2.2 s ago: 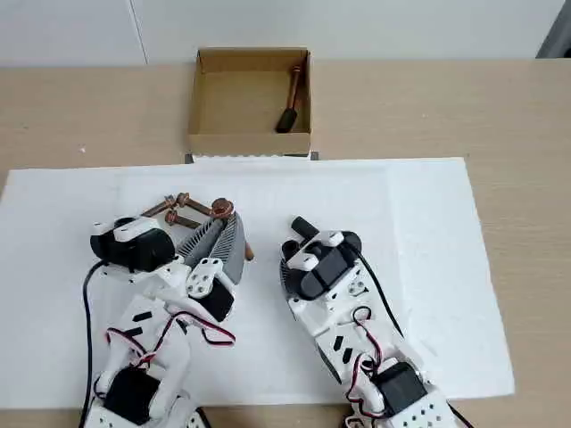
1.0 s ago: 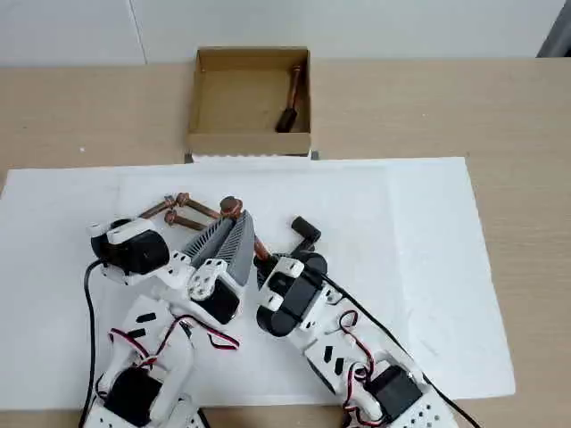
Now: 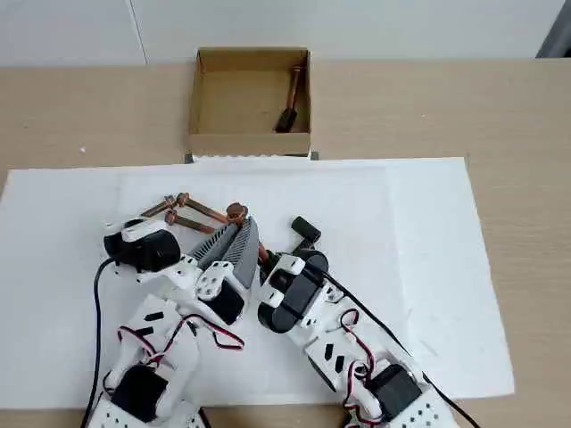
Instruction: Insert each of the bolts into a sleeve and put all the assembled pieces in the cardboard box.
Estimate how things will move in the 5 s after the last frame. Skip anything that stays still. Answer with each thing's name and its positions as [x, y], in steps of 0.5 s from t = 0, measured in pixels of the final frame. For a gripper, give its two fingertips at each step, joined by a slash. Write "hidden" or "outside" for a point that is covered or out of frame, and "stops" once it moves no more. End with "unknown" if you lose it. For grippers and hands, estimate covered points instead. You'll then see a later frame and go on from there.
copper bolt: [252, 235] hidden hidden hidden hidden hidden hidden hidden hidden hidden [281, 106]
black sleeve: [269, 264] [269, 259] [269, 254] hidden hidden hidden [303, 93] hidden hidden hidden hidden
left gripper: [233, 222]/[252, 218] [240, 225]/[265, 223] [248, 228]/[279, 228] [230, 232]/[258, 233] [194, 237]/[213, 239] [159, 243]/[169, 244] stops
right gripper: [262, 270]/[279, 258] [263, 267]/[280, 255] [264, 264]/[281, 252] [276, 246]/[293, 235] [295, 218]/[313, 208] [314, 190]/[333, 182] [294, 98]/[312, 91] [271, 103]/[288, 93] [269, 107]/[291, 93] [272, 128]/[299, 111] [282, 159]/[309, 141]

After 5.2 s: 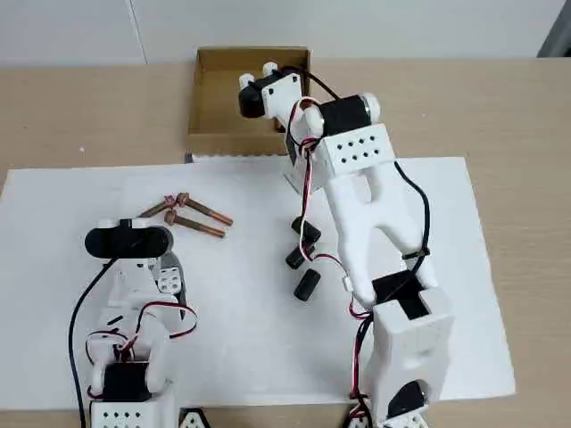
black sleeve: [306, 229] [306, 229] [306, 229] [307, 228] [309, 226] hidden hidden [399, 271] [398, 269] stops
left gripper: [158, 243]/[168, 244] [158, 243]/[168, 244] [158, 243]/[168, 244] [158, 243]/[168, 244] [158, 243]/[168, 244] [158, 243]/[168, 244] [152, 227]/[163, 228] [147, 211]/[159, 211] [134, 196]/[149, 202] [132, 194]/[143, 206] [138, 194]/[149, 206]
right gripper: [285, 172]/[313, 153] [285, 211]/[316, 195] [290, 229]/[317, 216] [298, 234]/[315, 221] [303, 231]/[319, 219] [319, 226]/[337, 219] [350, 248]/[370, 243] [381, 270]/[403, 267] stops

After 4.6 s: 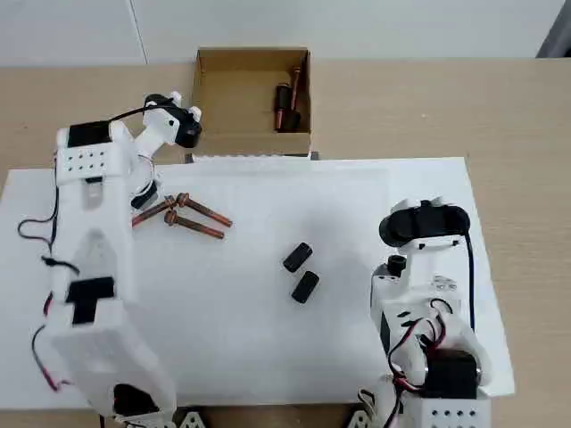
black sleeve: [396, 266] [396, 266] [396, 266] [396, 266] [396, 266] [396, 266] [396, 266] [398, 266] [399, 267] [385, 267] [358, 263]
copper bolt: [149, 214] [149, 215] [149, 216] [148, 214] [148, 213] [149, 208] [153, 202] hidden [192, 211] [194, 212] [193, 230]
left gripper: [132, 194]/[143, 207] [139, 194]/[150, 206] [145, 194]/[157, 206] [150, 196]/[163, 215] [150, 198]/[161, 215] [151, 197]/[160, 210] [155, 193]/[163, 203] [184, 185]/[194, 195] [193, 193]/[207, 202] [187, 204]/[204, 207] [185, 225]/[203, 226]
right gripper: [385, 268]/[407, 267] [385, 268]/[407, 267] [385, 268]/[407, 267] [385, 268]/[407, 267] [385, 268]/[407, 267] [385, 268]/[407, 267] [385, 268]/[407, 267] [386, 268]/[409, 267] [387, 270]/[410, 268] [374, 269]/[396, 266] [348, 267]/[368, 262]

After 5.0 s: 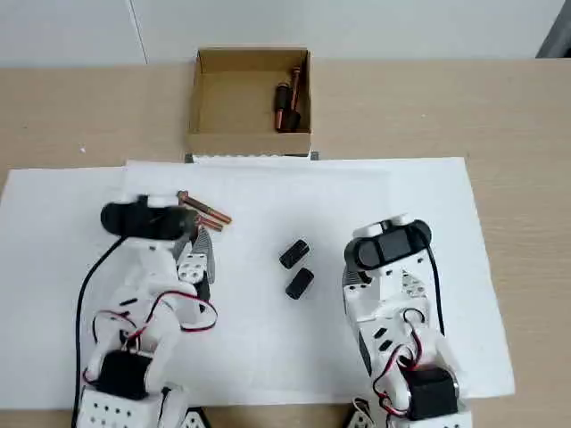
black sleeve: [358, 263] [333, 260] [310, 262] [287, 263] [275, 263] [278, 262] [278, 262] [278, 262] [278, 262] [280, 261] [277, 267]
copper bolt: [193, 230] [200, 232] [220, 233] [240, 234] [255, 238] [264, 248] [266, 250] [267, 252] [271, 255] [276, 259] [276, 266]
left gripper: [185, 225]/[203, 226] [181, 223]/[200, 217] [201, 223]/[220, 217] [221, 223]/[241, 217] [237, 226]/[257, 222] [246, 235]/[267, 233] [247, 237]/[269, 237] [246, 238]/[268, 240] [251, 244]/[273, 247] [256, 249]/[281, 251] [259, 257]/[286, 264]
right gripper: [348, 267]/[368, 262] [324, 265]/[344, 257] [301, 267]/[321, 257] [279, 268]/[298, 257] [266, 269]/[285, 257] [269, 269]/[288, 257] [269, 268]/[288, 257] [269, 268]/[288, 257] [270, 268]/[288, 257] [271, 268]/[289, 256] [268, 272]/[286, 260]

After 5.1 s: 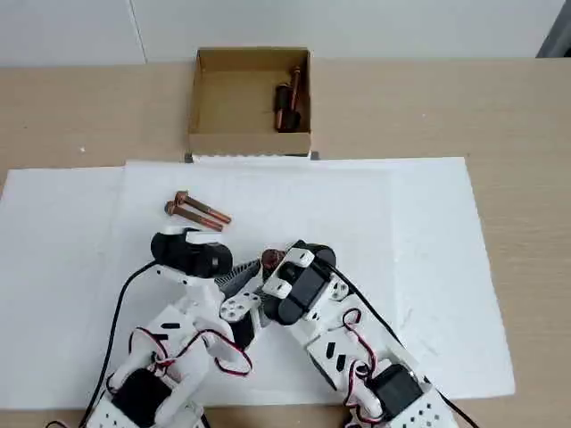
black sleeve: [276, 268] [283, 265] [321, 249] [341, 199] [315, 115] hidden hidden [218, 130] stops
copper bolt: [276, 267] [283, 262] [322, 243] [341, 193] hidden hidden hidden [213, 122] stops
left gripper: [260, 259]/[287, 267] [218, 242]/[232, 245] [170, 240]/[179, 242] [151, 244]/[161, 248] stops
right gripper: [268, 273]/[285, 261] [274, 270]/[293, 259] [311, 248]/[332, 245] [328, 197]/[351, 195] [304, 119]/[326, 111] [271, 103]/[289, 93] [260, 101]/[287, 82] [255, 101]/[293, 76] [270, 128]/[308, 107] [294, 186]/[331, 177] [295, 257]/[334, 259]

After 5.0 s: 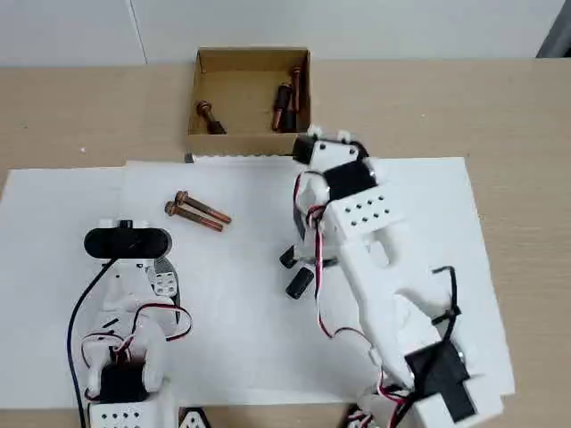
black sleeve: [300, 284] [300, 284] [300, 284] [298, 283] [298, 282] hidden hidden [368, 262] [375, 263] [382, 265] [388, 266]
left gripper: [153, 245]/[163, 249] [153, 245]/[163, 249] [153, 245]/[163, 249] [153, 245]/[163, 249] [153, 245]/[163, 249] [153, 245]/[163, 249] [148, 245]/[158, 249] [125, 235]/[135, 234] [136, 228]/[152, 220] [148, 221]/[169, 207] [157, 216]/[183, 196]
right gripper: [295, 257]/[334, 259] [283, 271]/[319, 275] [283, 279]/[319, 282] [287, 280]/[311, 283] [288, 279]/[308, 283] [286, 263]/[306, 267] [333, 248]/[353, 251] [356, 266]/[378, 268] [363, 266]/[386, 269] [369, 266]/[393, 270] [375, 266]/[399, 271]

